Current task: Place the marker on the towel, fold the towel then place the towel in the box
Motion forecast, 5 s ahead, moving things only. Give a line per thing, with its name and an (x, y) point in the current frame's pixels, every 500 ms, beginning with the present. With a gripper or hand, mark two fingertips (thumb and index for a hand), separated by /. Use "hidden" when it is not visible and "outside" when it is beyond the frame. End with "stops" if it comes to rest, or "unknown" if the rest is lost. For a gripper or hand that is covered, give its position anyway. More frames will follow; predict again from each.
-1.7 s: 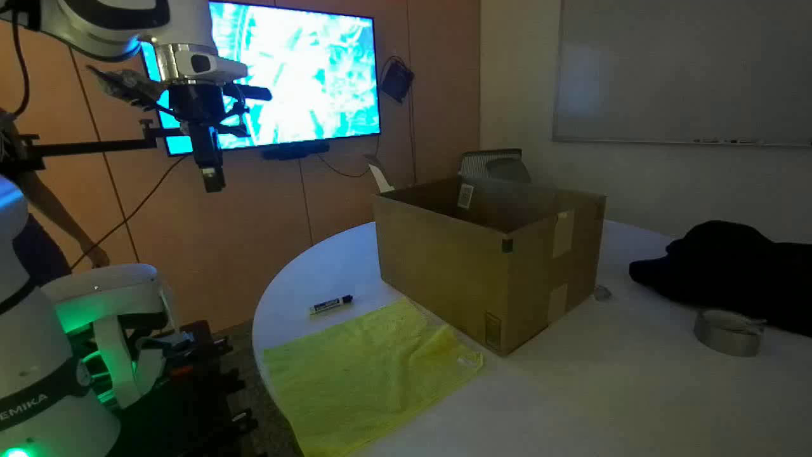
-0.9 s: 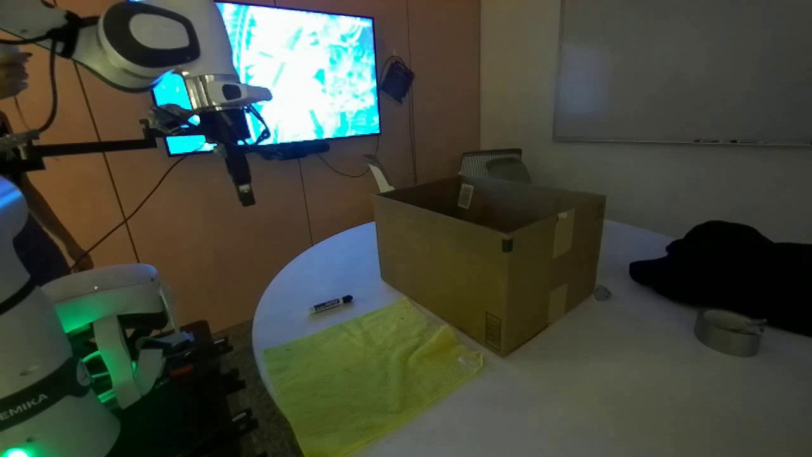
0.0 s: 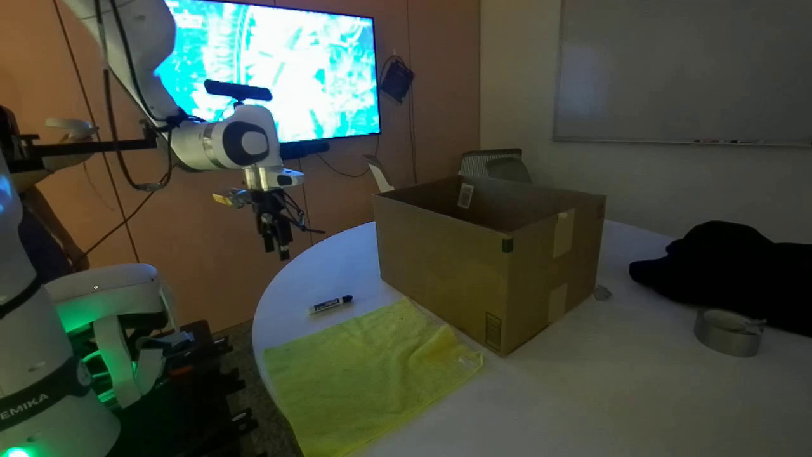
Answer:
black and white marker: (331, 305) (331, 305) (331, 305) (331, 305) (331, 305) (331, 305) (328, 302) (324, 297) (320, 293) (332, 304) (340, 330)
human hand on the left: (84, 131)/(98, 128) (75, 137)/(90, 135) (67, 153)/(80, 152) (68, 162)/(84, 160) (70, 165)/(86, 162) (72, 166)/(87, 163) outside outside outside outside outside
gripper: (286, 259)/(272, 252) (303, 274)/(287, 267) (317, 287)/(301, 279) (327, 301)/(309, 291) (329, 315)/(311, 303) (330, 314)/(314, 303) (328, 309)/(322, 305) (322, 308)/(317, 305) (319, 301)/(315, 298) (330, 312)/(327, 310) (339, 339)/(337, 337)

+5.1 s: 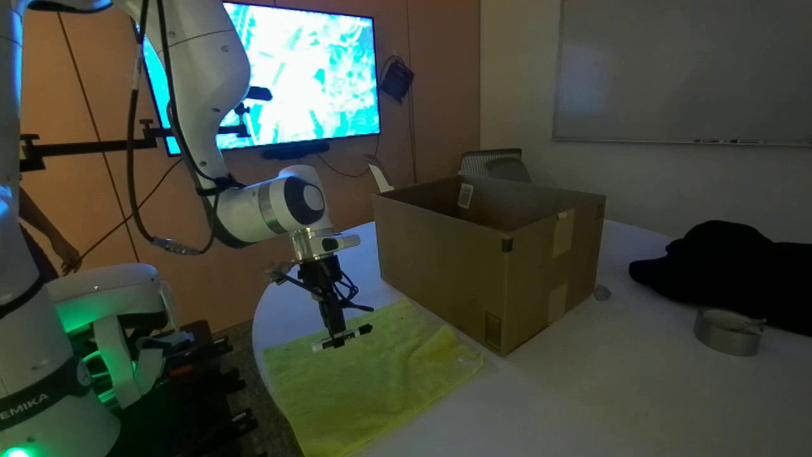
black and white marker: (343, 338) (354, 357) (358, 351) stops
gripper: (341, 348)/(339, 346) (355, 371)/(352, 367) (360, 365)/(354, 356) (349, 326)/(346, 323) (327, 301)/(320, 296) (317, 315)/(307, 304) (317, 329)/(305, 316) (319, 330)/(307, 317) (319, 334)/(314, 327) (315, 338)/(314, 336) (314, 321)/(314, 319)

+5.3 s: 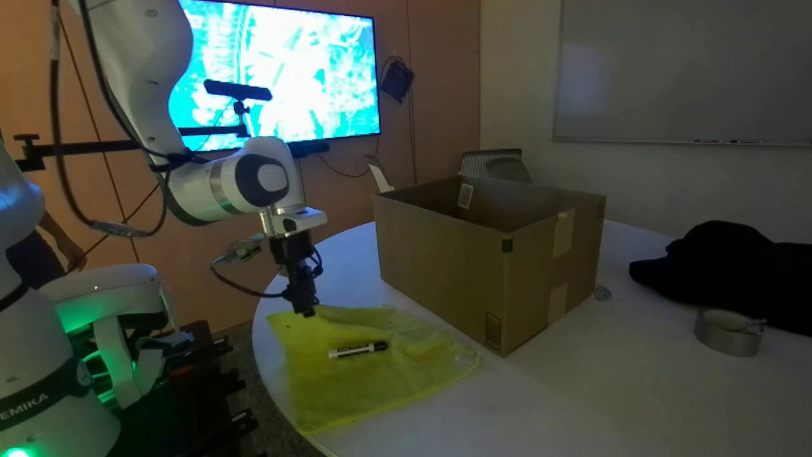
black and white marker: (358, 349) (360, 356) hidden hidden hidden hidden hidden hidden hidden hidden (324, 308)
yellow towel: (363, 362) (368, 371) (367, 376) (364, 380) (364, 380) (364, 380) (365, 381) (365, 382) (354, 372) (344, 361) (336, 333)
human hand on the right: (70, 267)/(80, 272) (70, 267)/(80, 272) (69, 266)/(79, 271) (68, 265)/(79, 270) (66, 264)/(76, 269) (64, 264)/(75, 269) (65, 263)/(76, 268) (73, 261)/(85, 266) (87, 261)/(99, 266) (101, 261)/(113, 266) (116, 261)/(127, 265)
gripper: (312, 320)/(313, 318) (316, 346)/(319, 344) (298, 381)/(310, 375) (297, 360)/(325, 342) (306, 348)/(328, 326) (326, 354)/(340, 330) (349, 384)/(362, 358) (358, 408)/(368, 378) (362, 397)/(364, 384) (340, 381)/(341, 377) (330, 325)/(331, 321)

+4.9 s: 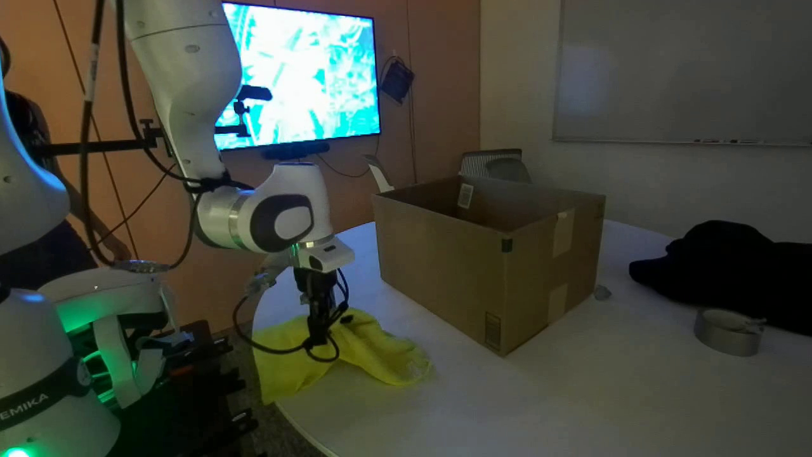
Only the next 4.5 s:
black and white marker: (322, 329) (331, 251) (357, 182) (397, 173) (439, 174) hidden hidden hidden hidden hidden
yellow towel: (336, 353) (335, 278) (360, 212) (392, 200) (425, 197) hidden hidden hidden hidden hidden
human hand on the left: outside outside (84, 6)/(101, 4) (123, 17)/(139, 14) (169, 29)/(183, 27) outside outside outside outside outside
human hand on the right: (112, 261)/(123, 265) (127, 259)/(137, 263) (131, 258)/(142, 262) (133, 257)/(143, 260) (134, 255)/(145, 259) (133, 257)/(145, 261) (132, 259)/(145, 264) (119, 263)/(130, 268) (81, 270)/(93, 275) (63, 274)/(75, 279)
gripper: (328, 343)/(329, 340) (337, 269)/(338, 266) (360, 199)/(360, 197) (411, 180)/(411, 179) (443, 189)/(443, 187) (443, 199)/(443, 195) (414, 173)/(413, 174) (368, 164)/(367, 167) (328, 182)/(330, 183) (298, 227)/(302, 219)

